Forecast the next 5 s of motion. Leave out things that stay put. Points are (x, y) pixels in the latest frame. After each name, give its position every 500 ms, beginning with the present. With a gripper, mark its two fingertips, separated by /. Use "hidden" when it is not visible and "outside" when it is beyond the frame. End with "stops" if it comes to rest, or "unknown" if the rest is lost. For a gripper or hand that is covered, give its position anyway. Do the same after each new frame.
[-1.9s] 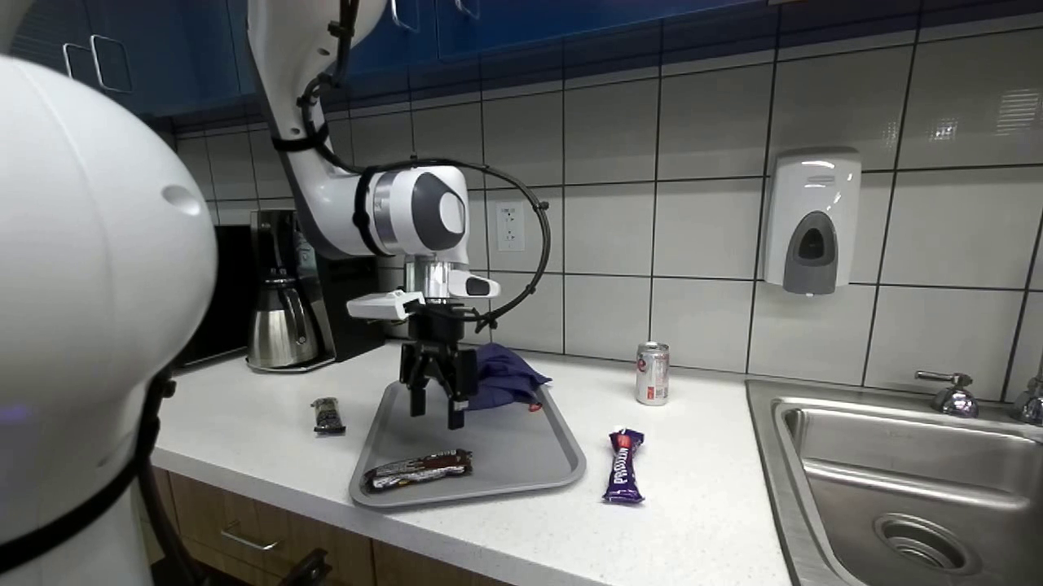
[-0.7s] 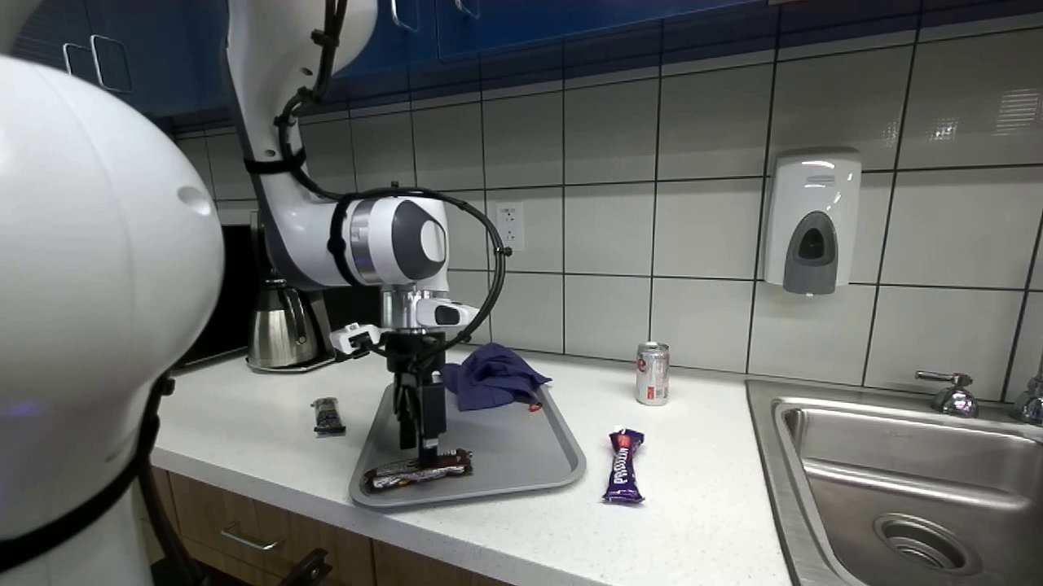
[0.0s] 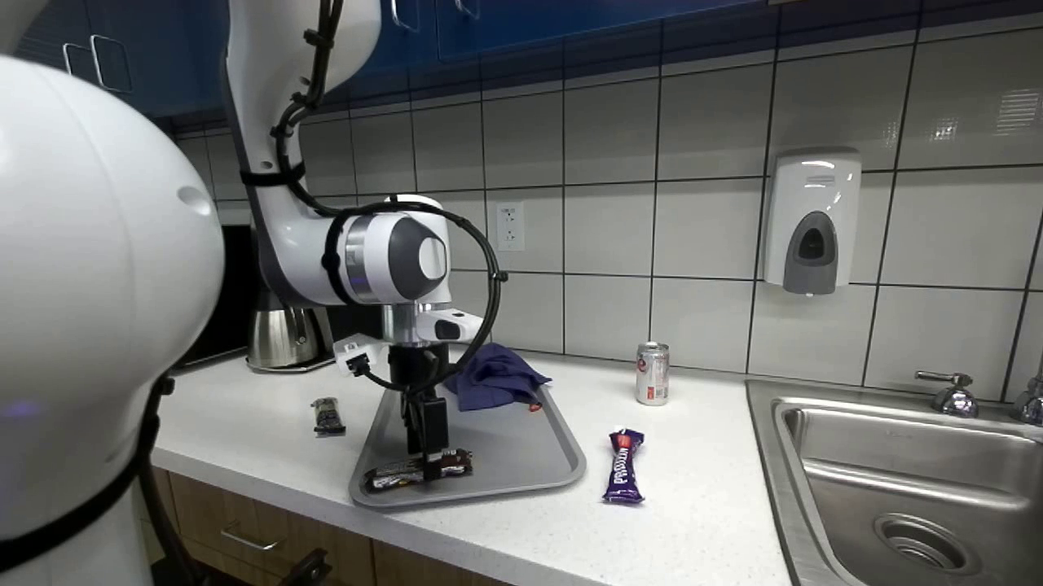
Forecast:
dark brown wrapped snack bar: (419, 470) (417, 468) (416, 467) (419, 459) (433, 441) (457, 419) (483, 407) (512, 405) (539, 403) (561, 401) (569, 398)
gripper: (434, 476)/(414, 453) (436, 480)/(421, 461) (434, 475)/(429, 467) (435, 469)/(430, 463) (443, 443)/(438, 437) (469, 420)/(462, 415) (498, 406)/(490, 401) (526, 405)/(517, 401) (556, 408)/(546, 404) (576, 405)/(566, 401) (585, 398)/(575, 395)

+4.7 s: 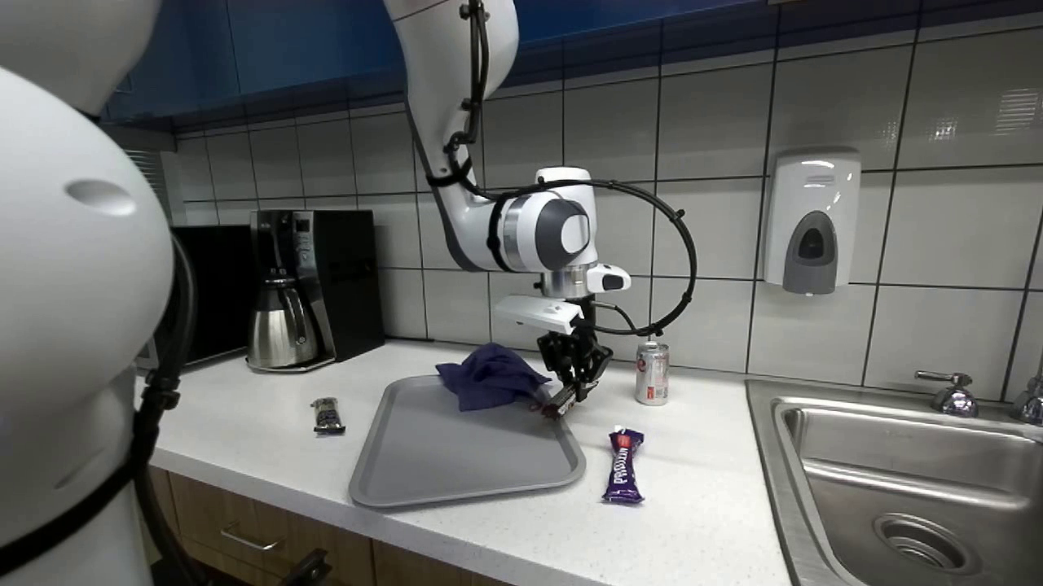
dark brown wrapped snack bar: (566, 399) (572, 397) (585, 397) (595, 404) stops
gripper: (581, 400)/(571, 397) (588, 399)/(578, 396) (601, 396)/(590, 394) (610, 402)/(599, 400) (613, 408)/(599, 405) (626, 404)/(587, 397) (625, 392)/(579, 384) (609, 382)/(563, 375) (584, 369)/(537, 362) (553, 357)/(505, 350) (518, 343)/(467, 338)

